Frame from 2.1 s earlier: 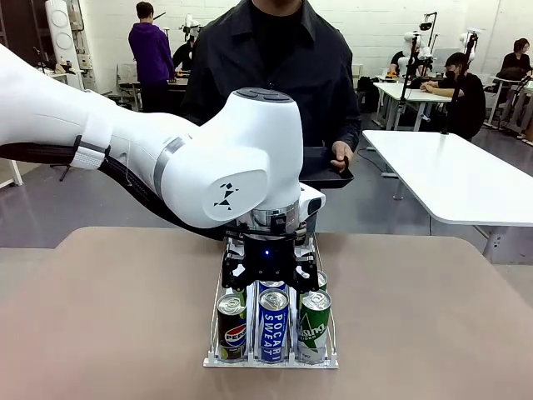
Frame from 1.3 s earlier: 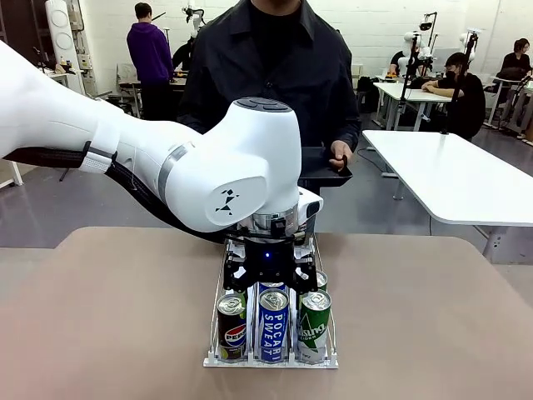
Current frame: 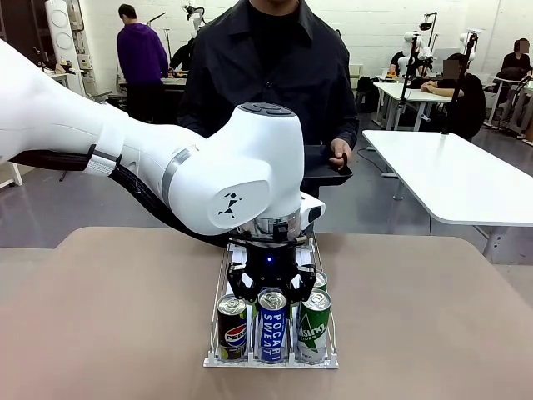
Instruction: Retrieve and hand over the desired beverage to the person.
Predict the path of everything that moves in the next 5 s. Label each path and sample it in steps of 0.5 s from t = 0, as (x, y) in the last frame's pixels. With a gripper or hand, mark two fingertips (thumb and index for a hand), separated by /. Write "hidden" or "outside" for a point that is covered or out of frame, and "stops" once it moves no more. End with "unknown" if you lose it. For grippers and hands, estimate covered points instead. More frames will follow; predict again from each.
blue Pocari Sweat can: (272, 326) (273, 312) (270, 240) (263, 178) (262, 168) (262, 169) (262, 169) (273, 179) (280, 177) (286, 175) (287, 179)
blue Pocari Sweat can: (272, 304) (272, 309) (272, 323) stops
black serving tray: (270, 166) (270, 167) (271, 168) (270, 171) (268, 192) (268, 209) (266, 209) (261, 209) (260, 207) stops
black Pepsi can: hidden hidden (236, 151) (234, 152) (229, 170) (226, 188) (223, 187) (219, 187) (218, 184) stops
hand on the left: outside outside (199, 158)/(200, 166) (196, 160)/(197, 167) (185, 177)/(188, 184) (181, 195)/(185, 201) (177, 193)/(182, 199) (173, 194)/(177, 199) (173, 192)/(177, 197) stops
hand on the right: (338, 156)/(331, 160) (337, 155)/(331, 161) (337, 153)/(331, 161) (339, 158)/(332, 164) (348, 181)/(340, 185) (354, 197)/(344, 200) (353, 199)/(343, 202) (349, 198)/(339, 202) (348, 196)/(338, 199) stops
robot's left gripper: (289, 315)/(259, 314) (292, 306)/(260, 304) (290, 221)/(254, 221) (280, 147)/(243, 147) (280, 145)/(244, 145) (281, 146)/(244, 146) (281, 146)/(244, 146) (292, 160)/(259, 159) (306, 152)/(277, 151) (303, 160)/(276, 159) (303, 168)/(276, 167)

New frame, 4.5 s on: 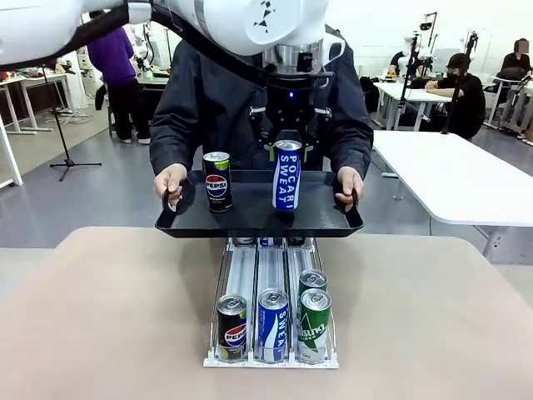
blue Pocari Sweat can: (286, 175) (287, 179) (288, 182) (289, 183) (295, 172) (306, 150) (314, 141) (315, 144) (315, 145) (325, 143) (373, 136)
black serving tray: (259, 204) (261, 204) (263, 204) (265, 203) (271, 191) (286, 169) (296, 161) (296, 164) (295, 164) (306, 164) (355, 158)
black Pepsi can: (217, 182) (220, 181) (222, 181) (225, 180) (233, 169) (249, 148) (260, 140) (261, 144) (261, 144) (274, 146) (340, 147)
hand on the left: (172, 190)/(177, 196) (174, 189)/(178, 195) (176, 188)/(180, 194) (178, 186)/(183, 192) (186, 173)/(190, 181) (205, 151)/(209, 160) (220, 143)/(222, 153) (221, 145)/(222, 155) (223, 146)/(224, 156) (234, 153)/(236, 162) (310, 162)/(313, 173)
hand on the right: (346, 193)/(337, 197) (348, 194)/(338, 197) (349, 194)/(339, 197) (349, 193)/(340, 197) (347, 179)/(343, 186) (350, 153)/(349, 165) (356, 143)/(355, 157) (359, 147)/(357, 161) (357, 148)/(358, 160) (359, 147)/(362, 155) (380, 137)/(377, 143)
robot's left gripper: (303, 160)/(276, 159) (303, 168)/(276, 167) (307, 166)/(273, 164) (312, 162)/(267, 160) (312, 135)/(260, 135) (202, 133)/(150, 135) (149, 147)/(103, 149) (149, 146)/(102, 148) (148, 146)/(102, 147) (109, 114)/(76, 121) (51, 89)/(37, 105)

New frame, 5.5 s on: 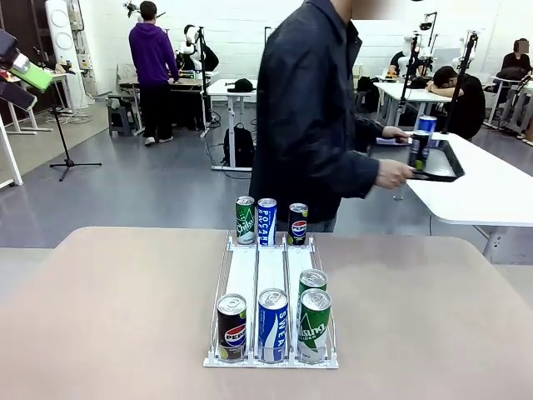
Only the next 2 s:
blue Pocari Sweat can: (424, 138) (448, 156) (468, 171) stops
black serving tray: (413, 159) (447, 177) (475, 192) stops
black Pepsi can: (418, 151) (451, 171) (478, 188) stops
hand on the left: (414, 170)/(410, 177) (455, 190)/(450, 199) (489, 208)/(483, 216) (491, 211)/(484, 218) (492, 212)/(485, 219)
hand on the right: (408, 136)/(400, 140) (428, 154)/(421, 158) (445, 170)/(438, 173) (446, 173)/(439, 176) outside

